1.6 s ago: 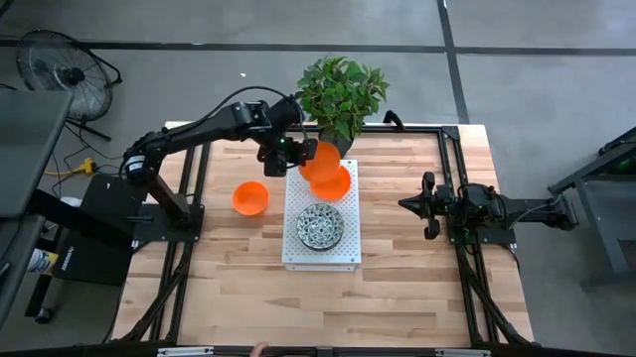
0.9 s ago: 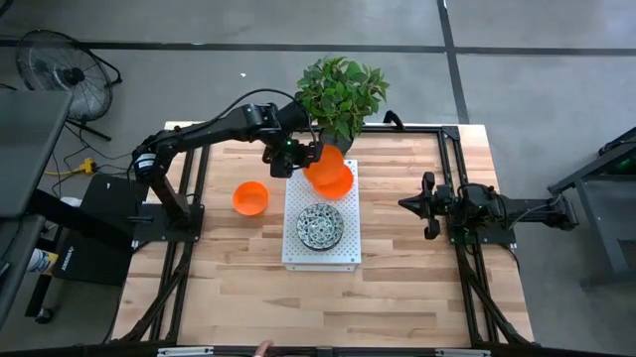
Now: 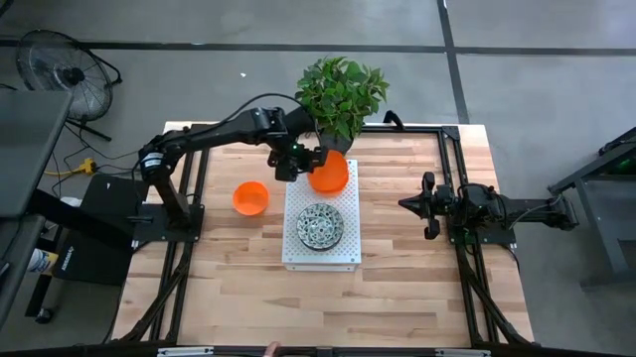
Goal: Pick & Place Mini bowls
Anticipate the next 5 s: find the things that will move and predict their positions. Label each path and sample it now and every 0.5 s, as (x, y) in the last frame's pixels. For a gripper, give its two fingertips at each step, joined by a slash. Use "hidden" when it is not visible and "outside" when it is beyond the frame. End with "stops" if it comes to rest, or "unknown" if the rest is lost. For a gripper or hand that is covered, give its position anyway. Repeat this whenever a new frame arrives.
robot's left gripper: (311, 172)/(311, 172) (299, 176)/(299, 176) (301, 172)/(301, 172) (307, 170)/(303, 171) (308, 170)/(303, 171) (308, 165)/(304, 166) (305, 165)/(305, 166) (306, 169)/(306, 169) (308, 169)/(304, 170) (308, 163)/(302, 165) (310, 158)/(304, 161)

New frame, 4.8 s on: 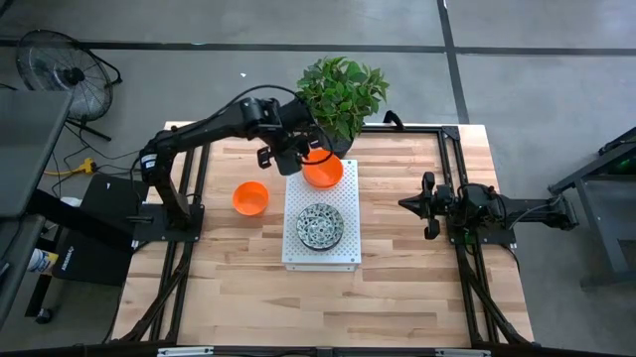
robot's left gripper: (307, 159)/(300, 161) (320, 161)/(315, 166) (319, 161)/(315, 167) (323, 160)/(320, 166) (320, 167)/(317, 173) (309, 172)/(305, 179) (270, 191)/(266, 196) (258, 198)/(253, 203) (255, 205)/(252, 210) (249, 203)/(247, 209) (249, 208)/(247, 214)

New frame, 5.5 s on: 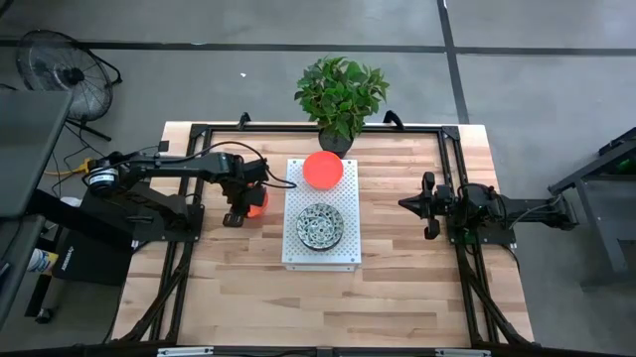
orange mini bowl: (250, 198) (250, 198) (251, 199) (251, 199) hidden (263, 175) (281, 171) (302, 167) (318, 161) (323, 158) (320, 163)
robot's left gripper: (249, 212)/(247, 218) (249, 215)/(247, 221) (251, 212)/(250, 218) (250, 213)/(249, 215) (243, 213)/(243, 213) (248, 195)/(248, 195) (266, 187)/(266, 187) (283, 175)/(283, 175) (302, 167)/(302, 167) (307, 162)/(307, 162) (299, 173)/(299, 173)

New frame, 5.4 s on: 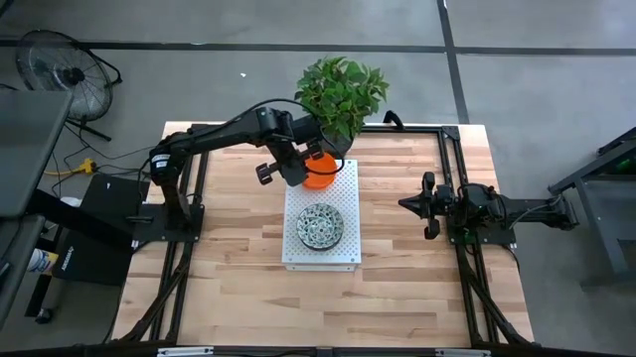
robot's left gripper: (299, 177)/(299, 177) (301, 182)/(301, 182) (302, 182)/(298, 184) (306, 177)/(299, 180) (310, 171)/(302, 175) (323, 175)/(317, 181) (319, 167)/(313, 173) (303, 182)/(298, 189) (270, 178)/(270, 187) (241, 176)/(242, 185) (242, 192)/(241, 199)

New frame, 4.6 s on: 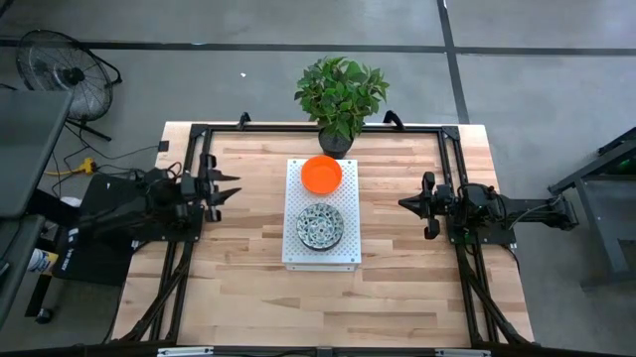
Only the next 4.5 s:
robot's left gripper: (240, 179)/(241, 188) (240, 201)/(239, 206) (236, 228)/(235, 228) (245, 198)/(245, 199) (247, 207)/(247, 208) stops

